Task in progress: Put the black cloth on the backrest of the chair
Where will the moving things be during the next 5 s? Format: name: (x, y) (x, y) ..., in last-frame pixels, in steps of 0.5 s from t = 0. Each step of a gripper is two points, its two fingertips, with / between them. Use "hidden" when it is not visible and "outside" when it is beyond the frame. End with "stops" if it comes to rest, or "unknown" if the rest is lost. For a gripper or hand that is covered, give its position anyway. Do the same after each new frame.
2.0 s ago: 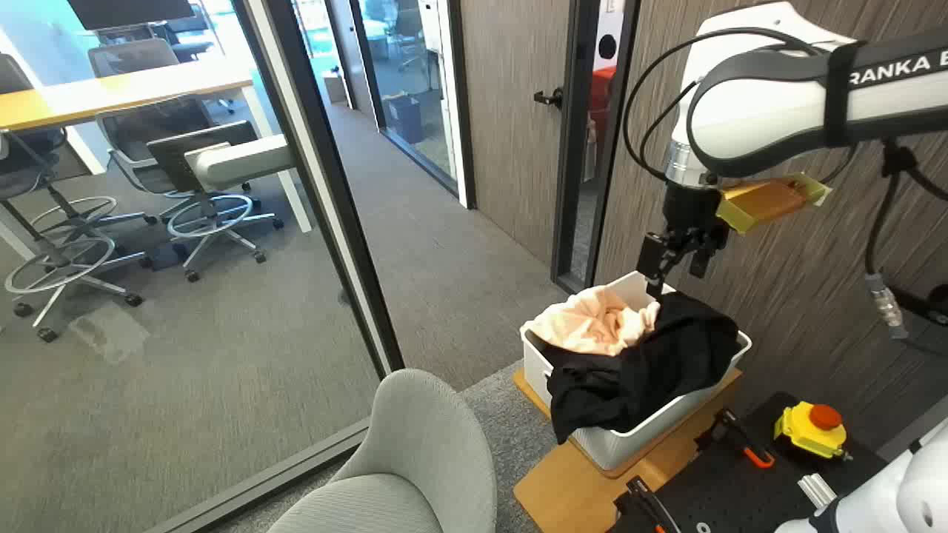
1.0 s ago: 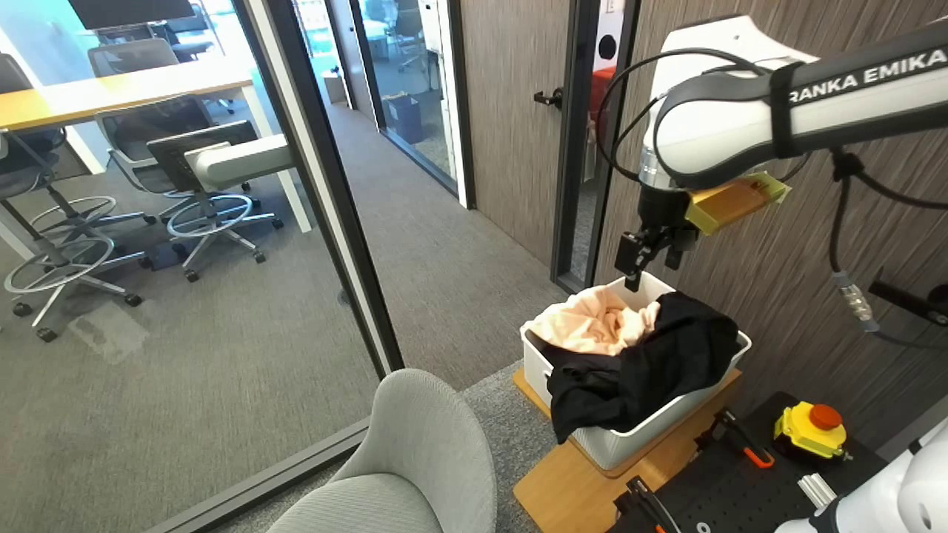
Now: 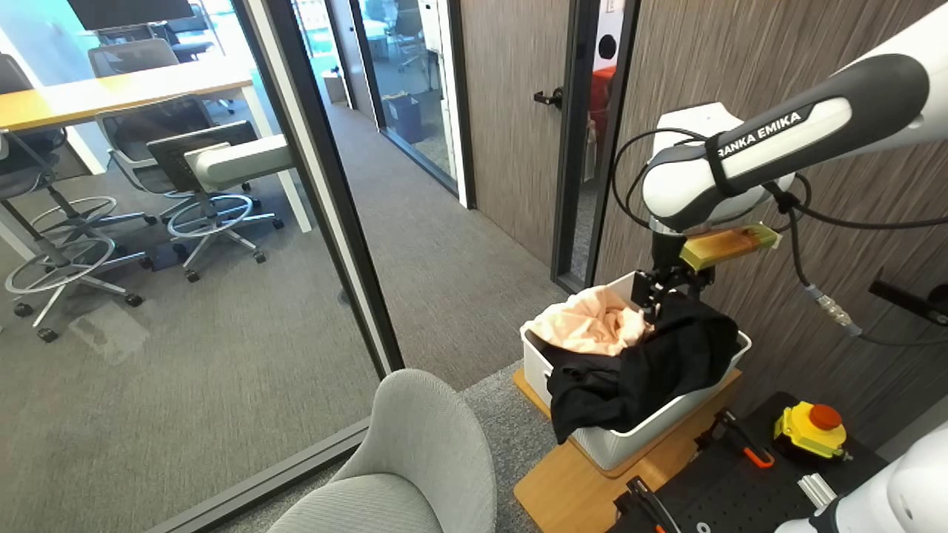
black cloth: (644, 367) (644, 367) (644, 367) (644, 368) (643, 369) (642, 370) (640, 370) (637, 370) (622, 359) (593, 339) (544, 332)
gripper: (691, 306)/(652, 321) (704, 319)/(664, 332) (708, 328)/(668, 338) (708, 331)/(667, 342) (706, 333)/(668, 342) (693, 340)/(678, 343) (685, 341)/(684, 342) (674, 339)/(672, 339) (629, 305)/(628, 306) (571, 274)/(569, 275) (503, 252)/(502, 253)

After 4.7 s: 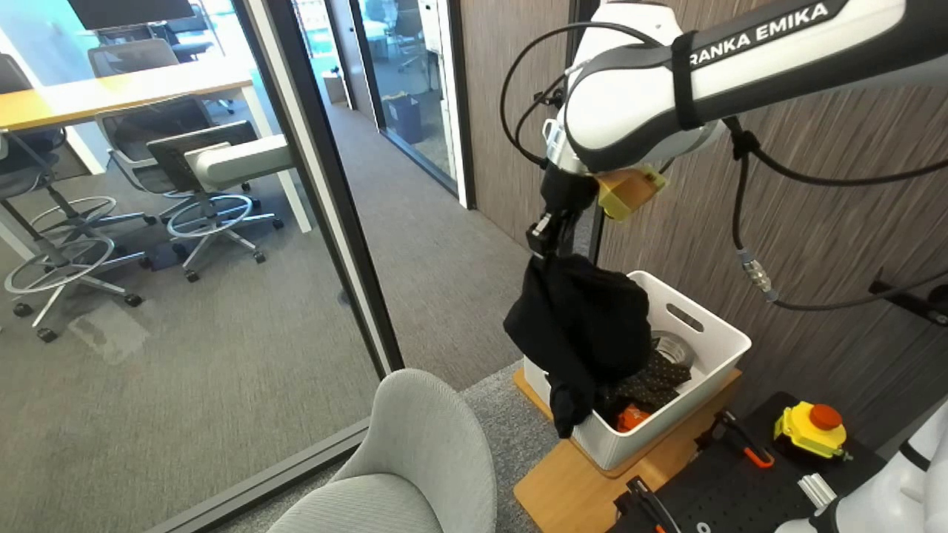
black cloth: (579, 330) (513, 333) (454, 340) (452, 371) (449, 401) (447, 418) (446, 420) (445, 422) (444, 426) (442, 433) (441, 435)
gripper: (539, 265)/(537, 266) (472, 245)/(471, 246) (421, 253)/(420, 254) (410, 311)/(409, 312) (407, 386)/(406, 388) (408, 412)/(408, 414) (409, 418)/(409, 419) (413, 410)/(412, 412) (414, 401)/(408, 416) (424, 368)/(410, 397) (463, 302)/(450, 334)

